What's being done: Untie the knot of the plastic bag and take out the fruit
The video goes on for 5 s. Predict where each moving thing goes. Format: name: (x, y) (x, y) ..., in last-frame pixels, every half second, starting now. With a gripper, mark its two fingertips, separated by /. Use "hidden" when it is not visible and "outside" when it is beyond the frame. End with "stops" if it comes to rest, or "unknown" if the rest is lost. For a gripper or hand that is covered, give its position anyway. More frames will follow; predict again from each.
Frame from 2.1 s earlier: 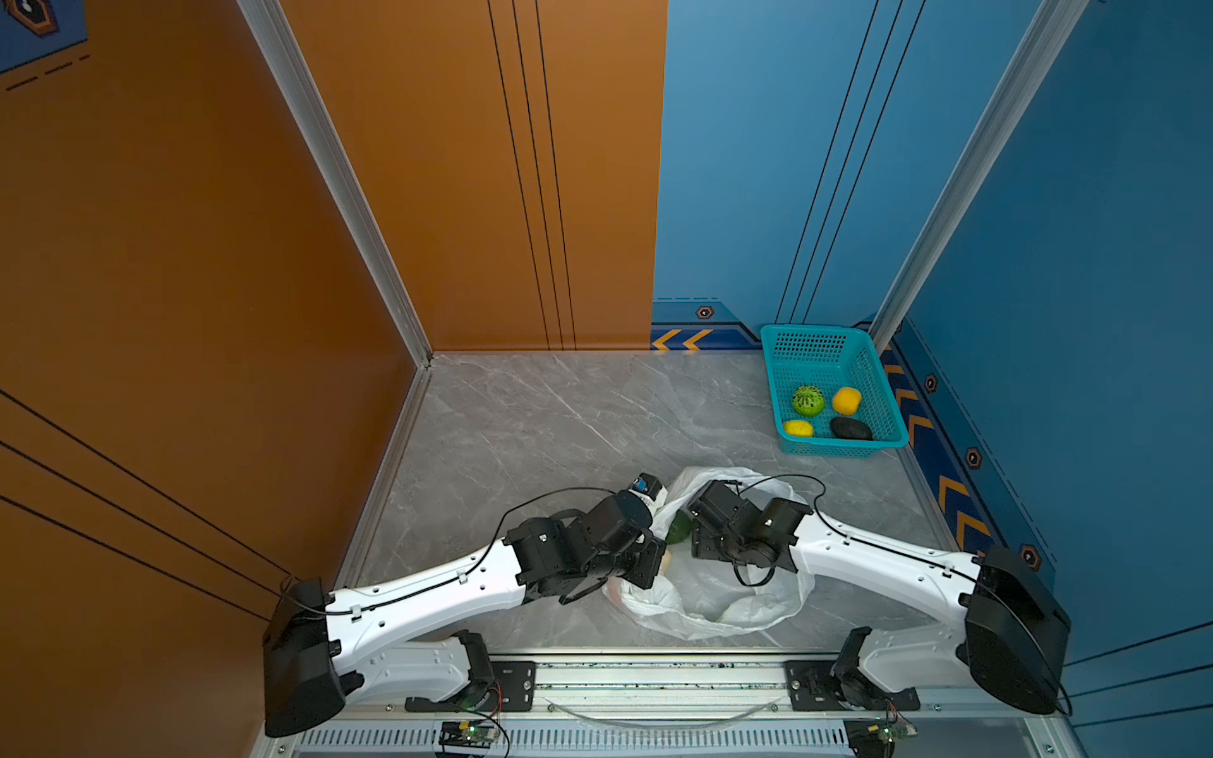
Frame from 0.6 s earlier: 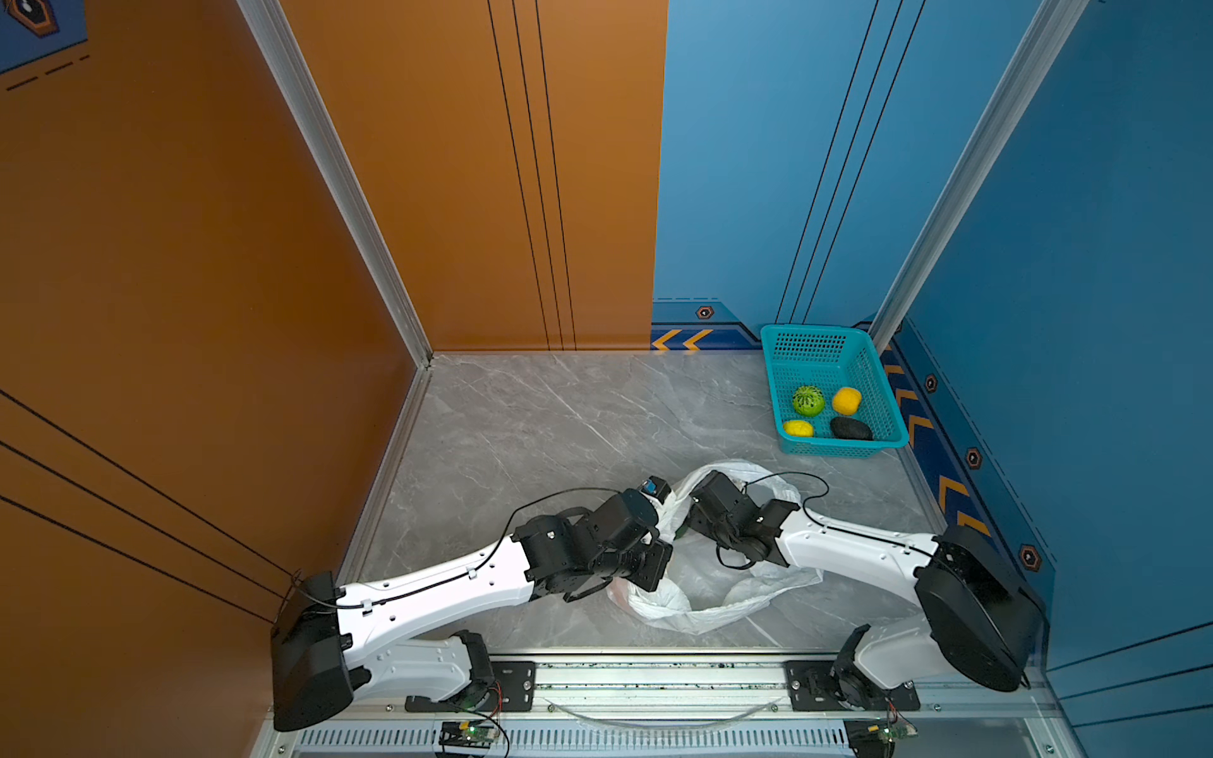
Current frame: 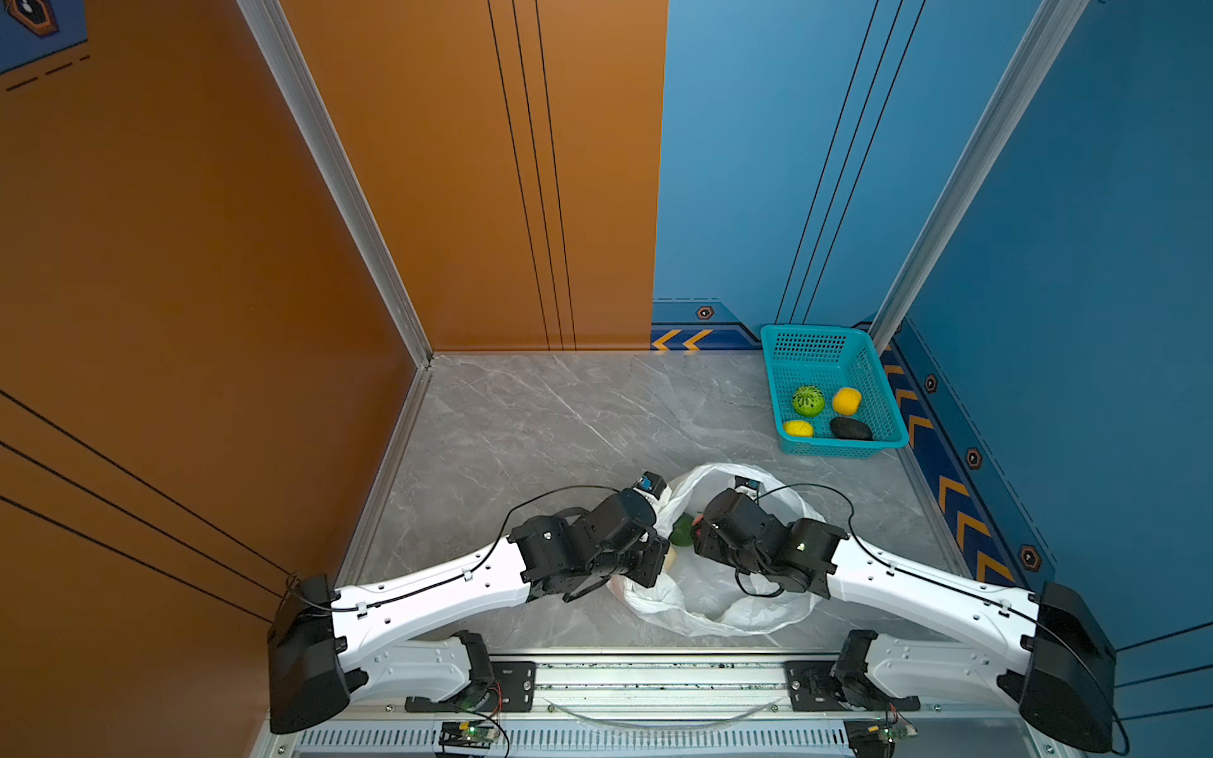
small red fruit: (697, 529) (684, 555) (727, 508) (769, 460) (811, 413) (823, 420) (822, 427) (821, 428) hidden hidden (821, 428)
robot's right gripper: (693, 533)/(717, 541) (678, 559)/(703, 560) (702, 520)/(727, 522) (782, 435)/(804, 447) (806, 399)/(825, 412) (819, 407)/(839, 421) (817, 398)/(849, 420) (799, 392)/(840, 416) (743, 432)/(787, 441) (698, 516)/(745, 511) (682, 555)/(724, 550)

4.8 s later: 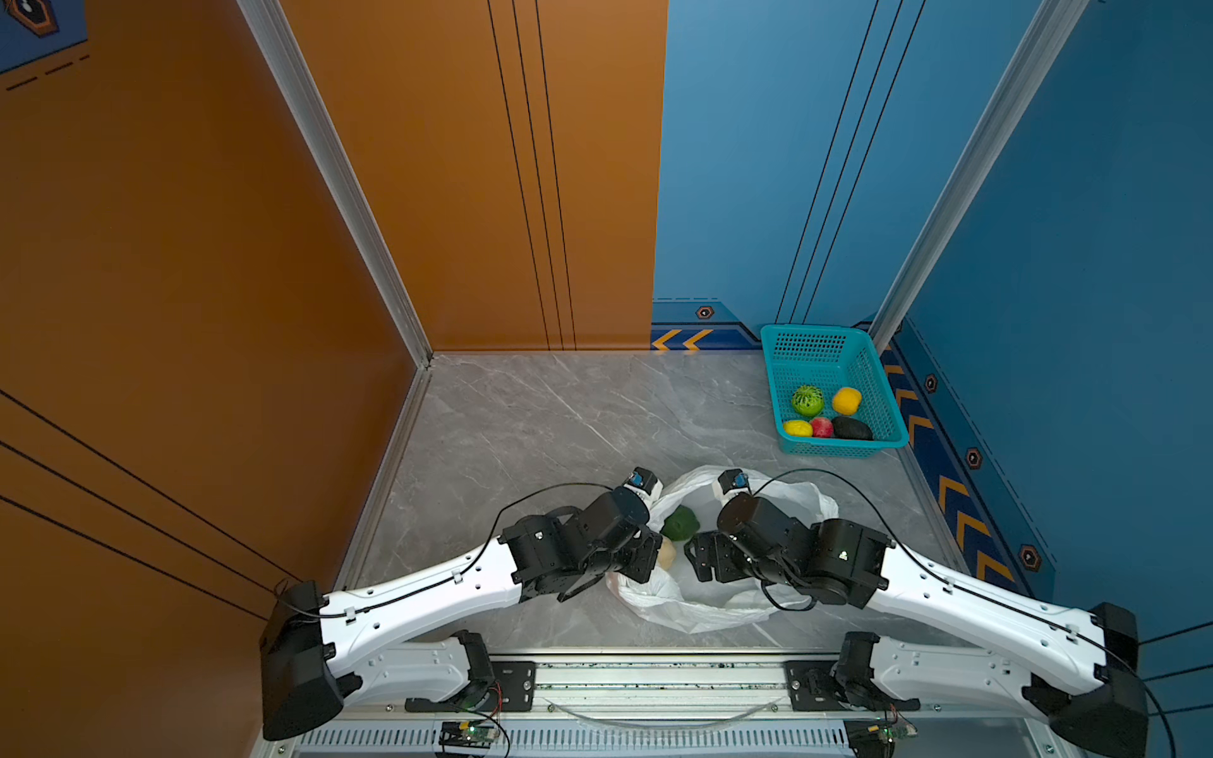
dark green avocado: (680, 523) (680, 523) (680, 524) hidden hidden hidden (696, 544) (688, 551) (688, 573) (696, 554) (725, 492)
robot's right gripper: (686, 550)/(731, 542) (687, 546)/(726, 549) (680, 536)/(717, 548) (668, 516)/(703, 536) (662, 511)/(687, 529) (674, 509)/(695, 526) (698, 529)/(723, 542) (682, 548)/(711, 554) (676, 568)/(705, 571) (682, 558)/(711, 559) (718, 488)/(744, 495)

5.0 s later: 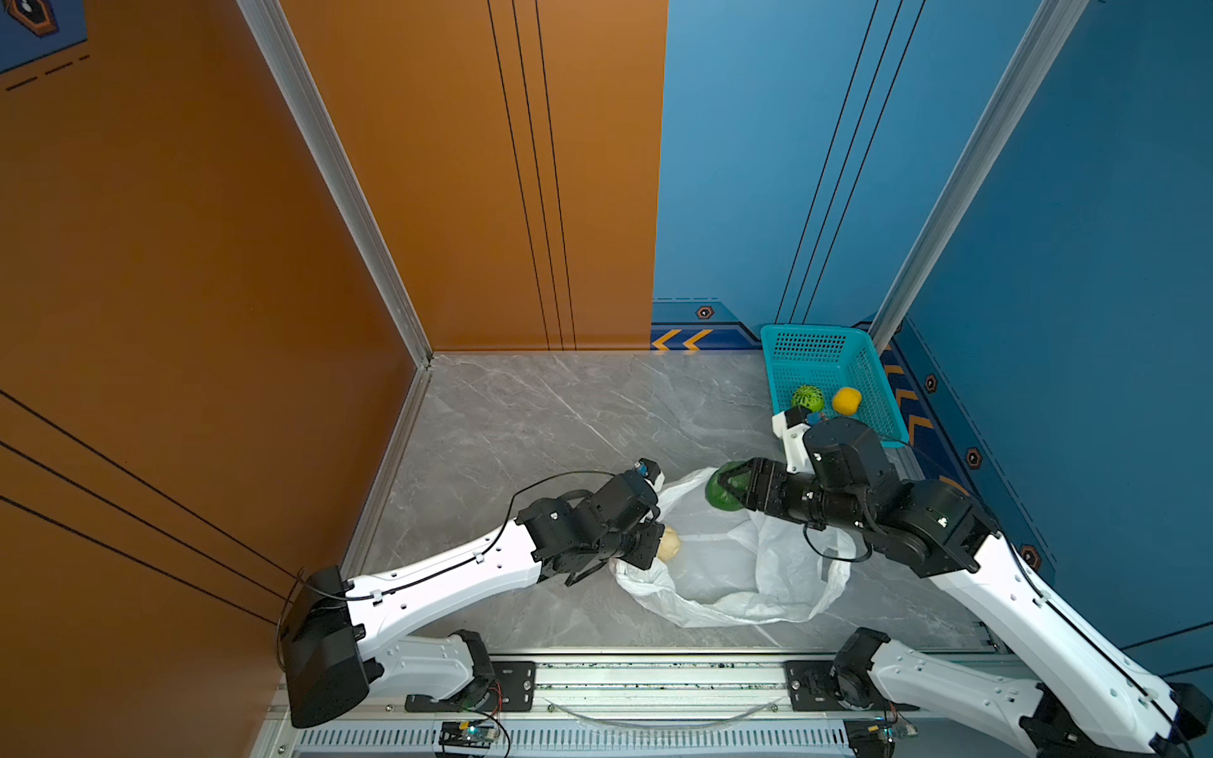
white plastic bag: (734, 548) (737, 549) (736, 548) (735, 548) (735, 548) (735, 548) (734, 551) (725, 556) (713, 555) (697, 561) (690, 548)
dark green avocado: (728, 487) (795, 427) (833, 411) (850, 403) (848, 400) hidden (847, 400) stops
beige pear: (665, 544) (665, 544) (665, 544) (665, 544) (665, 544) (665, 544) (662, 544) (660, 544) (654, 544) (643, 546) (635, 546)
golden yellow round fruit: (845, 400) (845, 400) hidden (843, 396) (836, 372) stops
robot's left gripper: (658, 532)/(658, 532) (657, 532)/(658, 532) (657, 531)/(657, 531) (656, 530)/(656, 530) (656, 530)/(656, 530) (655, 530)/(655, 530) (651, 533)/(651, 533) (646, 535)/(646, 535) (645, 519)/(645, 519) (638, 525)/(638, 525) (623, 543)/(623, 543)
robot's right gripper: (723, 479)/(749, 488) (801, 401)/(824, 419) (832, 396)/(853, 416) (843, 389)/(872, 414) (832, 380)/(863, 403) (795, 380)/(831, 400) (717, 457)/(756, 458) (675, 560)/(716, 542) (669, 587)/(707, 566) (656, 620)/(694, 598) (645, 569)/(685, 560)

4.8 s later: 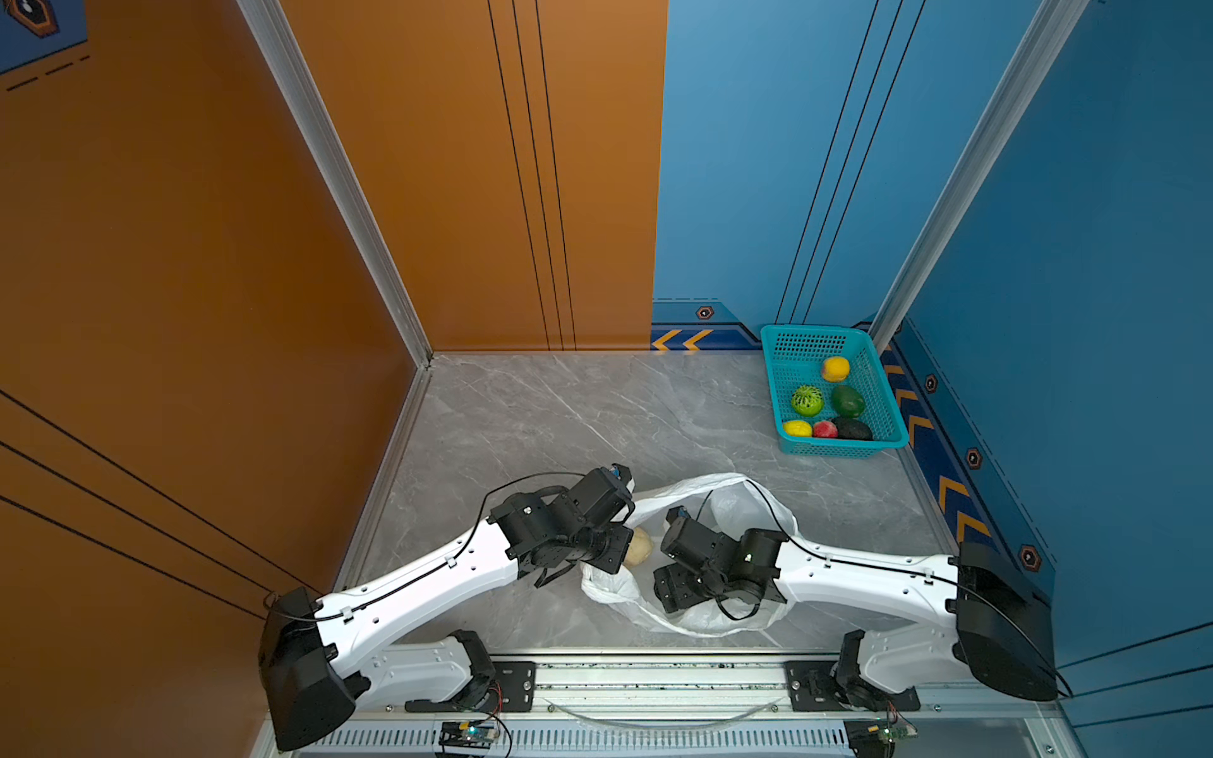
white plastic bag: (692, 555) (688, 539) (686, 532) (686, 530) (686, 529) (696, 525) (700, 522) (710, 519) (724, 517) (733, 517) (736, 517)
beige pear: (635, 546) hidden hidden hidden (652, 538) (657, 540) (674, 518) (744, 444) (798, 395) stops
robot's left gripper: (623, 541)/(623, 541) (622, 542)/(622, 542) (619, 543)/(619, 543) (617, 544)/(617, 544) (621, 541)/(621, 541) (623, 529)/(623, 529) (627, 523)/(627, 523) (634, 518)/(634, 518) (650, 512)/(651, 512) (660, 513)/(660, 513) (661, 511)/(661, 511)
robot's right gripper: (657, 592)/(696, 578) (637, 550)/(678, 546) (616, 530)/(659, 535) (634, 529)/(667, 534) (643, 528)/(670, 533) (651, 530)/(679, 533) (670, 529)/(700, 530) (741, 418)/(767, 429) (807, 379)/(829, 397) (801, 377)/(821, 393) (800, 382)/(828, 401)

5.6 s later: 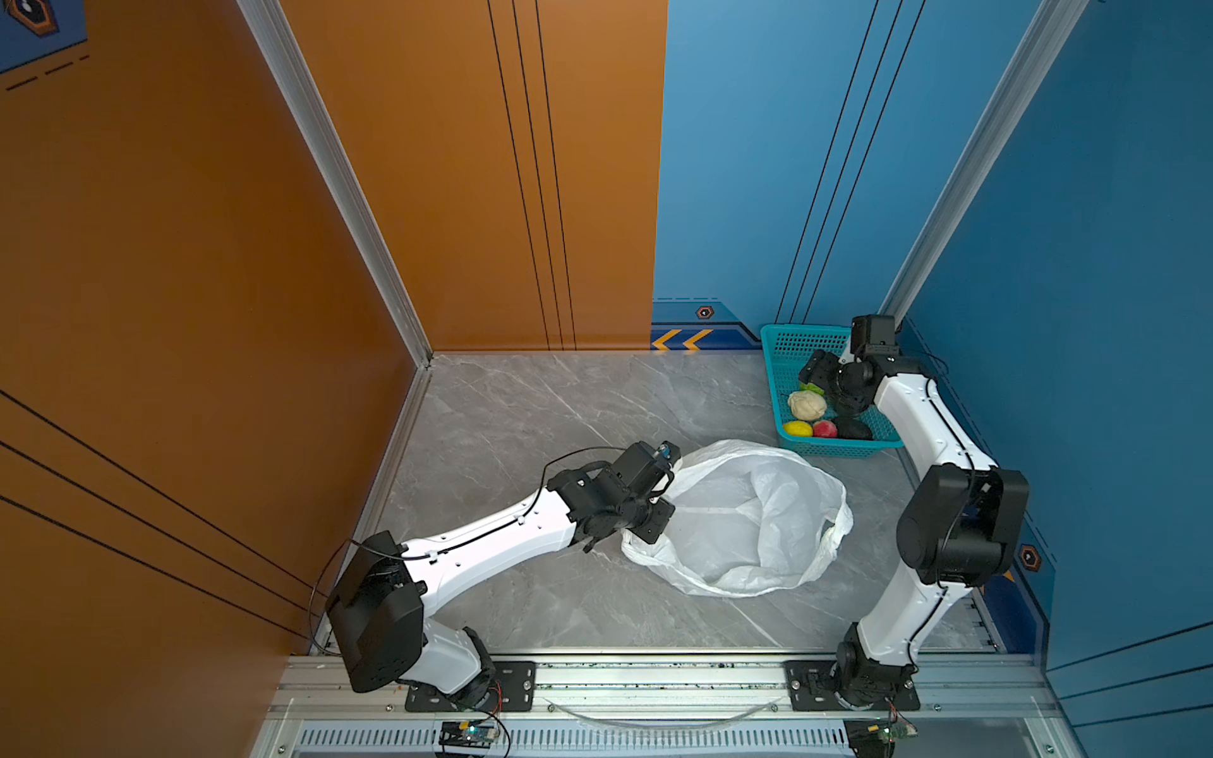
white plastic bag: (737, 517) (739, 519) (735, 520) (734, 524) (738, 530) (742, 535) (750, 536) (757, 538) (757, 537) (747, 532) (730, 526)
bright orange fruit: hidden hidden hidden hidden hidden (653, 541) (669, 547) (685, 552) (683, 553) hidden hidden
robot's left gripper: (664, 508)/(664, 508) (663, 508)/(663, 508) (660, 505)/(660, 505) (658, 513)/(658, 513) (642, 528)/(643, 528) (655, 514)/(655, 514) (686, 529)/(686, 529) (679, 536)/(679, 536) (673, 536)/(673, 536) (670, 527)/(670, 527) (655, 514)/(655, 514)
robot's right gripper: (802, 372)/(834, 393) (757, 378)/(794, 390) (694, 513)/(732, 506) (693, 561)/(733, 552) (703, 565)/(744, 562) (771, 547)/(815, 557) (740, 544)/(782, 550) (693, 551)/(736, 550) (679, 546)/(720, 550) (655, 553)/(693, 555) (642, 548)/(684, 548)

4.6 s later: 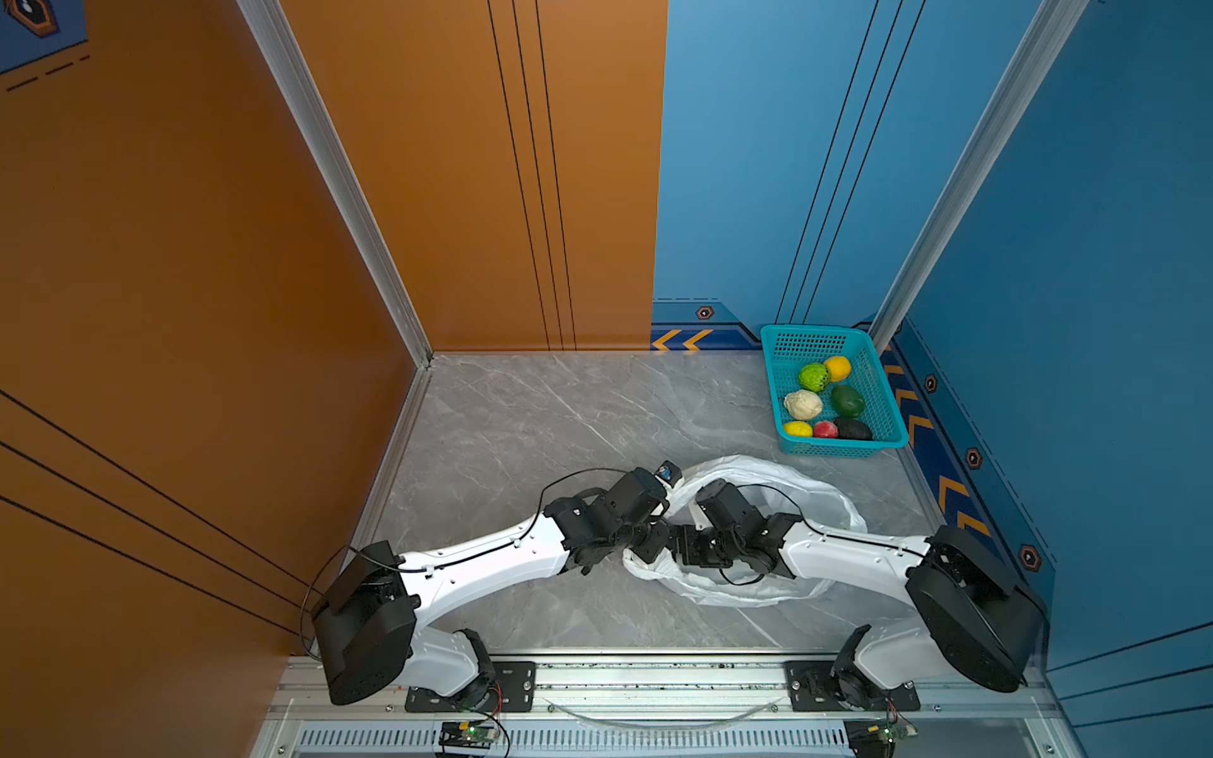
white plastic bag: (745, 531) (726, 525) (720, 527) (713, 514) (696, 510) (693, 512) (697, 511) stops
bright orange fruit: hidden hidden hidden hidden hidden (648, 536) (657, 534) (674, 533) (692, 503) (761, 410) (804, 378)
robot's left gripper: (668, 523)/(668, 523) (653, 516)/(653, 516) (653, 546)/(653, 546) (654, 540)/(654, 540) (650, 543)/(650, 543) (641, 544)/(641, 544) (635, 540)/(635, 540) (630, 529)/(630, 529) stops
robot's right gripper: (650, 552)/(688, 554) (645, 546)/(687, 547) (656, 532)/(700, 537) (641, 516)/(681, 522) (626, 512)/(659, 520) (619, 525)/(639, 531) (638, 514)/(659, 521) (660, 520)/(682, 527) (668, 488)/(689, 495) (751, 377)/(768, 392) (805, 365)/(821, 381)

